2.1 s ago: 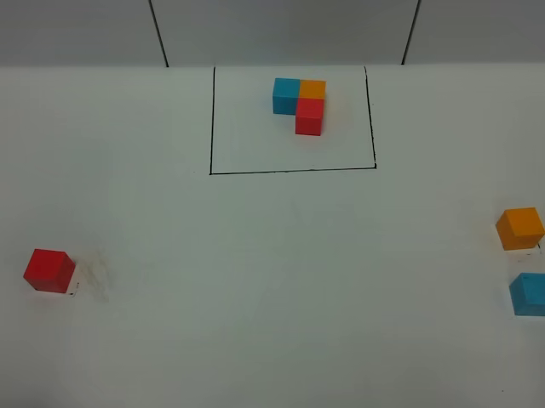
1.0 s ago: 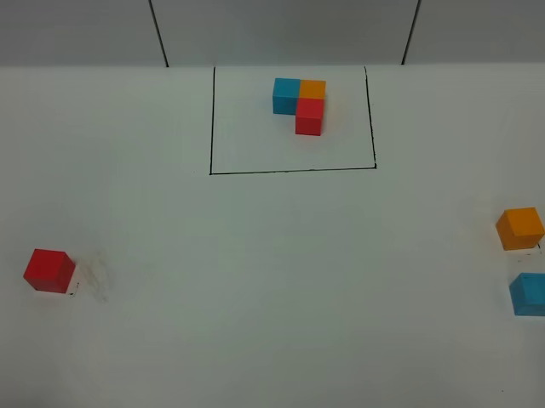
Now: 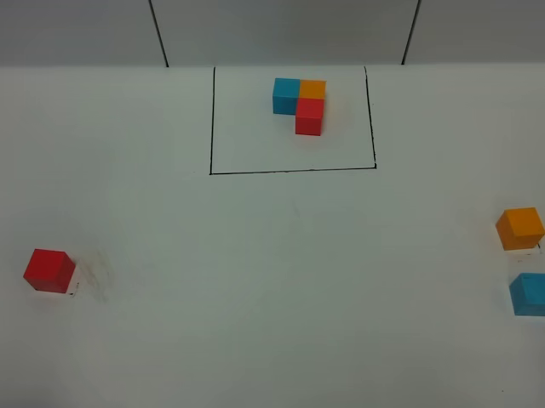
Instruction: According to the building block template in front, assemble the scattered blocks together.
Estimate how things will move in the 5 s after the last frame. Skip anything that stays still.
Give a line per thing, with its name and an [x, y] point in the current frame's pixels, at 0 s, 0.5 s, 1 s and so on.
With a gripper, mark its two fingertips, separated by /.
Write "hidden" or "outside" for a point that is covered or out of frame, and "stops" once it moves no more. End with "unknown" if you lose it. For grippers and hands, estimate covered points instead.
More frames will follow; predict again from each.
left gripper: outside outside outside outside outside outside outside [15, 283]/[17, 236] [37, 275]/[42, 233] [53, 274]/[59, 235] [52, 276]/[58, 240]

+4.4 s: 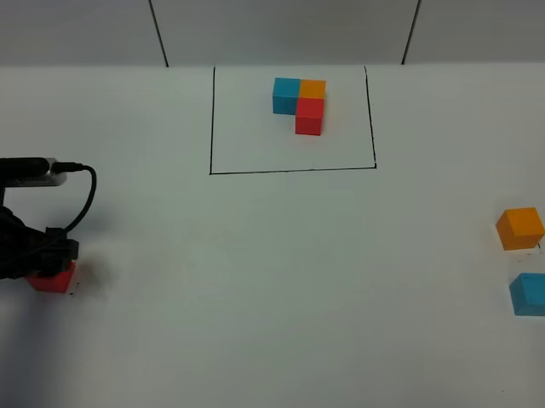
red cube: [49, 271] [49, 271] [48, 270] [67, 246] [126, 234] [152, 252] [170, 248] [208, 241] [263, 245] [272, 265] [272, 268]
left gripper: [53, 274]/[59, 235] [52, 276]/[58, 240] [51, 278]/[57, 245] [67, 256]/[77, 219] [117, 254]/[134, 210] [152, 279]/[154, 227] [172, 276]/[171, 223] [213, 267]/[210, 217] [271, 266]/[266, 224] [278, 283]/[274, 243] [279, 286]/[275, 247]

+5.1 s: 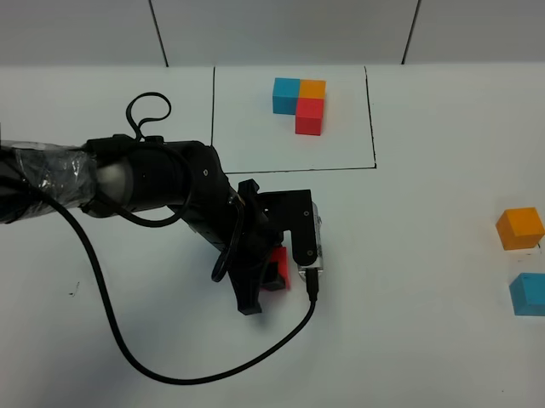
red cube: [272, 269] [281, 263] [290, 258] stops
left gripper: [279, 286]/[275, 247] [288, 281]/[283, 243] [296, 275]/[291, 238] [299, 277]/[293, 238] [301, 280]/[295, 238] [302, 284]/[295, 233] [304, 289]/[295, 229] [306, 276]/[296, 216] [309, 248]/[301, 204] [308, 236]/[298, 195] [277, 225]/[269, 185]

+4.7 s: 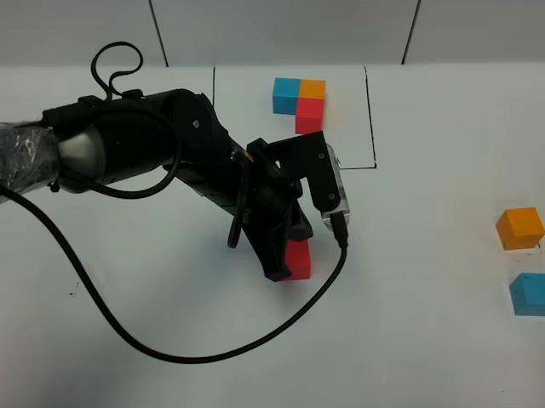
left gripper: [307, 235]/[295, 190] [260, 219]/[255, 181] [213, 203]/[215, 172] [166, 187]/[175, 163] [72, 230]/[77, 199] outside outside outside outside outside outside

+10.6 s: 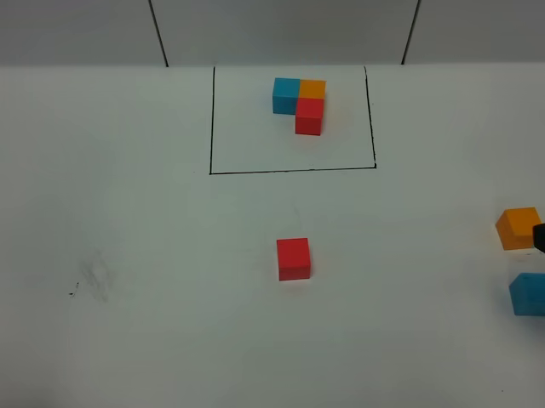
orange cube: [520, 229] [520, 229] [520, 229] [520, 229] [520, 229] [520, 228] [516, 226] [497, 196] [436, 156] [341, 168] [280, 172]
right gripper: [542, 249]/[536, 227] [528, 250]/[521, 220] [514, 250]/[505, 214] [508, 249]/[496, 210] [505, 248]/[494, 210] [505, 246]/[494, 210] [507, 243]/[495, 208] [492, 214]/[480, 178] [434, 177]/[420, 140] [344, 197]/[324, 165] [285, 206]/[263, 177]

